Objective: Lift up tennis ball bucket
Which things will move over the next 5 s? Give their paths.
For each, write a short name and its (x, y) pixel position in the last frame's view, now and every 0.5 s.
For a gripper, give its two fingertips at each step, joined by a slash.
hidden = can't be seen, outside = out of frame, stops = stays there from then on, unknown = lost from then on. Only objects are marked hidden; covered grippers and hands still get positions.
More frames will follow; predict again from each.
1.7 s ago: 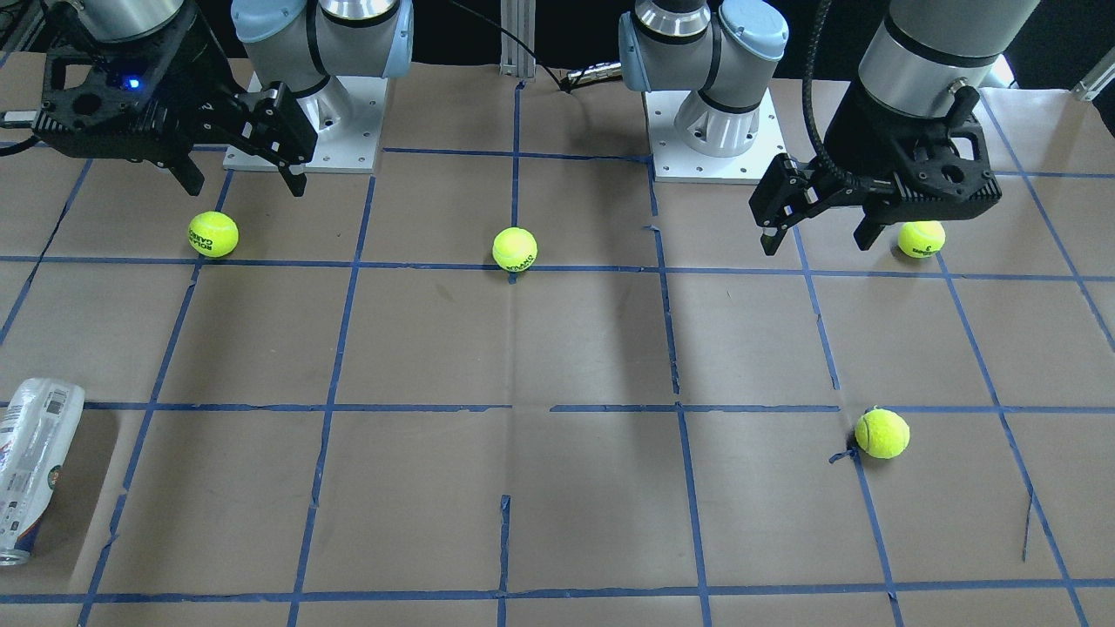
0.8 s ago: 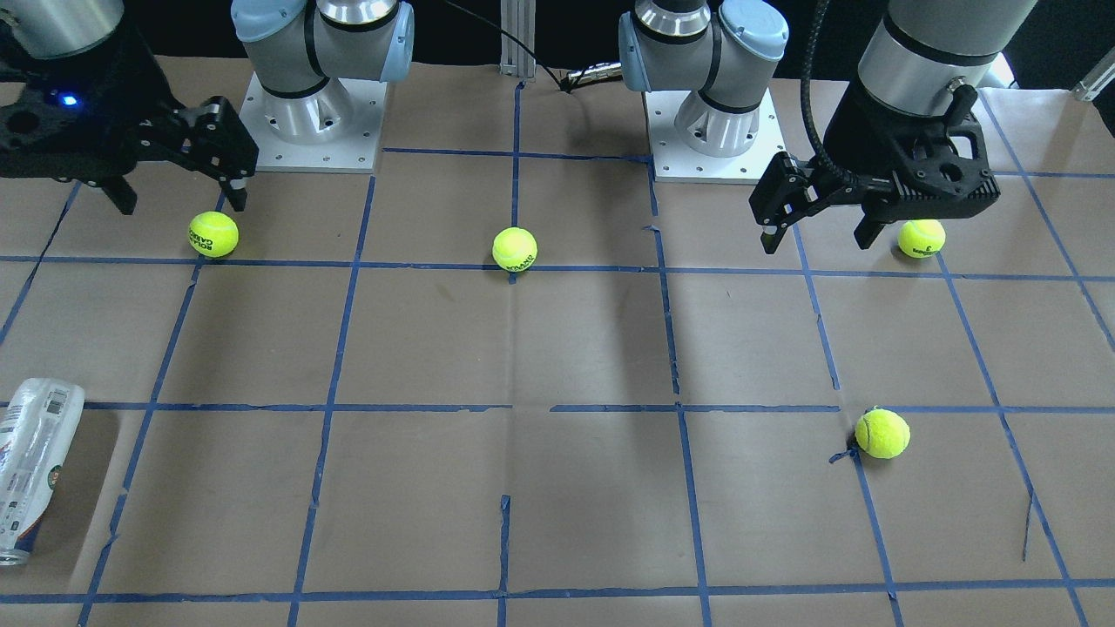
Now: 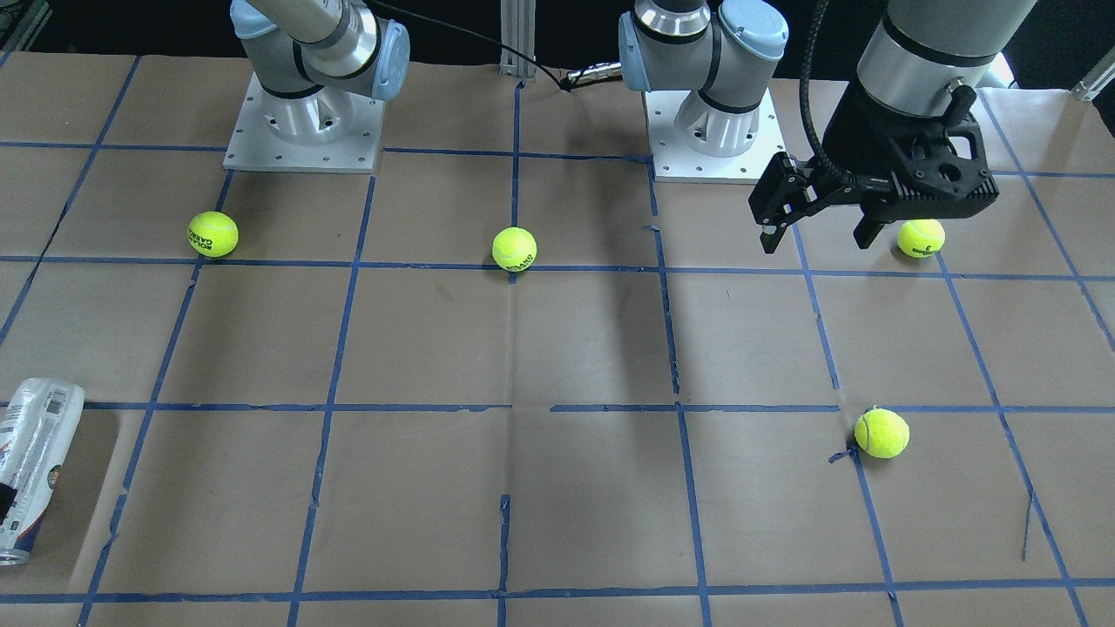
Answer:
clear tennis ball can: (30, 470) (30, 470) (30, 470) (22, 471) (5, 473) (146, 479) (331, 486) (436, 455) (523, 416) (540, 411) (545, 413)
robot's right gripper: outside outside (15, 546)/outside (21, 545)/outside outside (118, 540)/(41, 571) (412, 461)/(365, 515) (537, 407)/(530, 463) (599, 371)/(606, 420) (603, 360)/(614, 415) (558, 373)/(565, 438)

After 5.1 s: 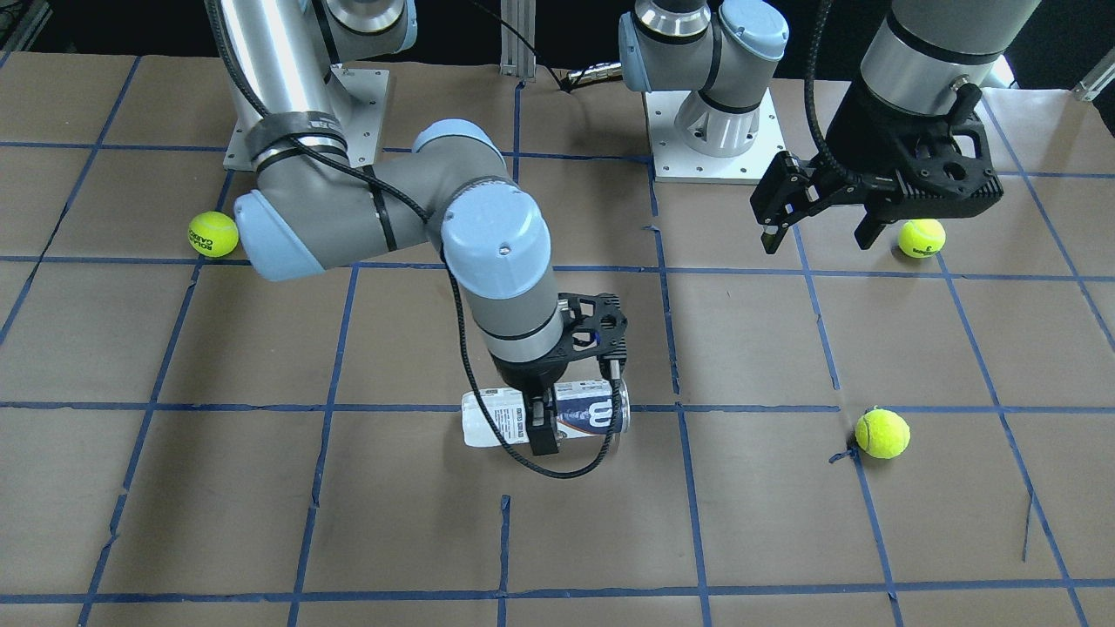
robot's left gripper: (857, 244)/(771, 248) (842, 240)/(760, 244) (826, 239)/(745, 239) (820, 235)/(740, 234) (817, 237)/(739, 234) (780, 251)/(709, 245) (724, 324)/(663, 313) (670, 381)/(620, 370) (640, 420)/(595, 406) (617, 420)/(578, 405) (604, 414)/(572, 401)
robot's right gripper: (546, 375)/(551, 441) (393, 346)/(362, 423) (350, 223)/(286, 288) (331, 203)/(238, 239) (304, 219)/(208, 239) (291, 218)/(195, 233) (274, 207)/(175, 215) stops

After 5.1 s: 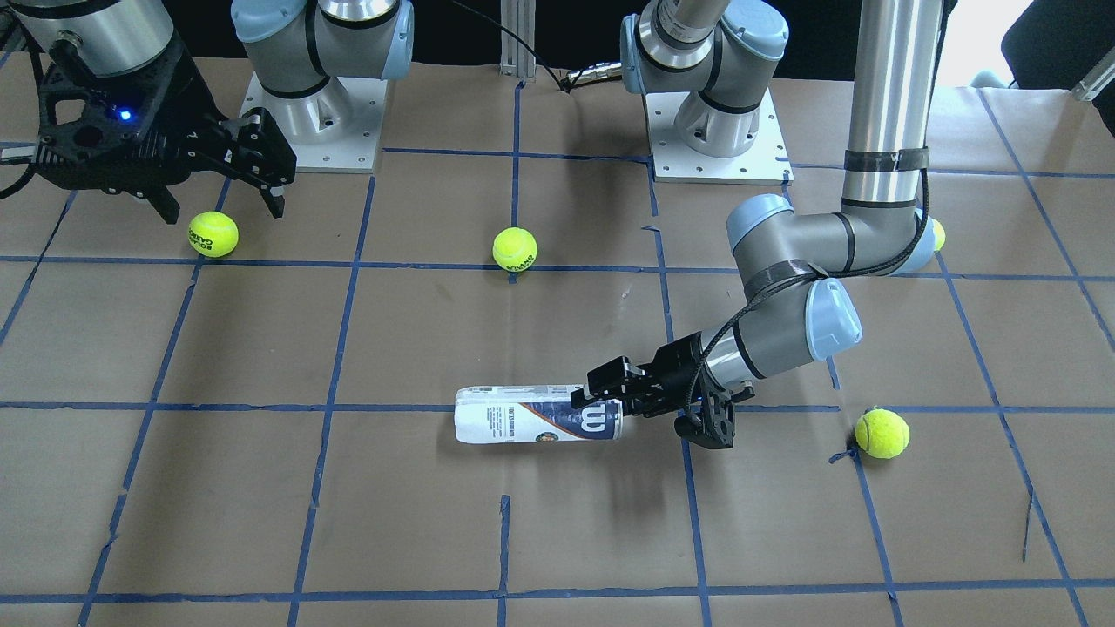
clear tennis ball can: (538, 415) (539, 411) (542, 406) (610, 380) (646, 411) (633, 436) (620, 460) (607, 485) stops
robot's left gripper: (603, 414)/(572, 401) (593, 406)/(579, 401) (590, 388)/(586, 387) (634, 352)/(631, 351) (646, 388)/(640, 388) (610, 430)/(604, 429) (585, 456)/(580, 455) (584, 461)/(579, 460) (599, 469)/(579, 463) (626, 458)/(565, 441) (713, 353)/(625, 341)
robot's right gripper: (276, 211)/(179, 216) (273, 208)/(176, 212) (276, 207)/(179, 212) (275, 205)/(177, 209) (287, 202)/(190, 202) (315, 203)/(221, 201) stops

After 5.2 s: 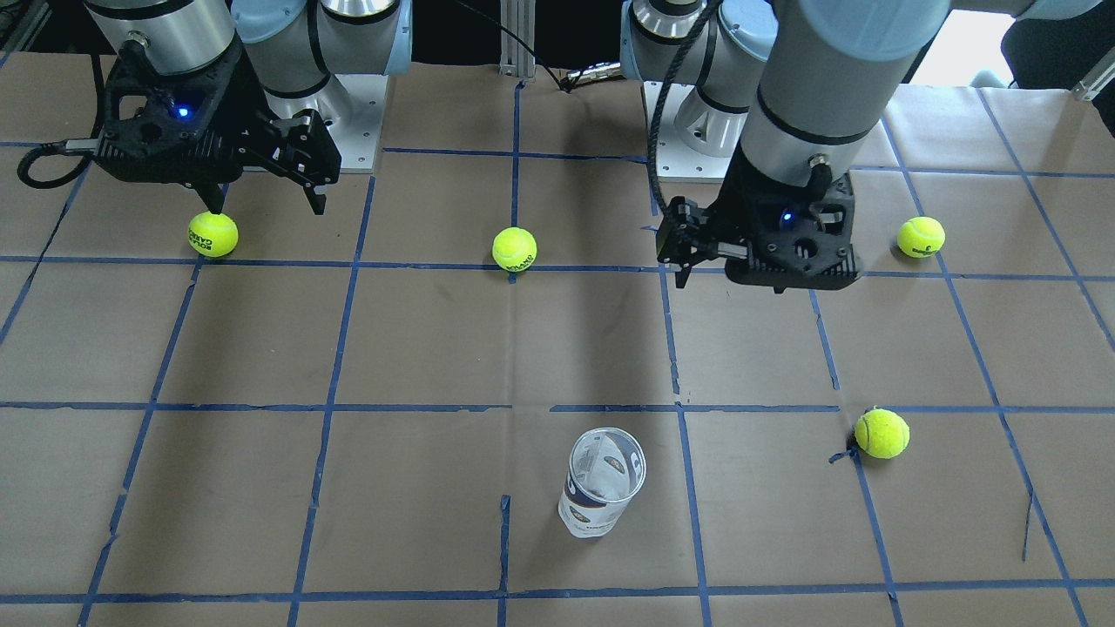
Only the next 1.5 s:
robot's left gripper: (760, 303)/(671, 296) (775, 252)/(694, 251) (781, 260)/(700, 260) (791, 255)/(709, 257)

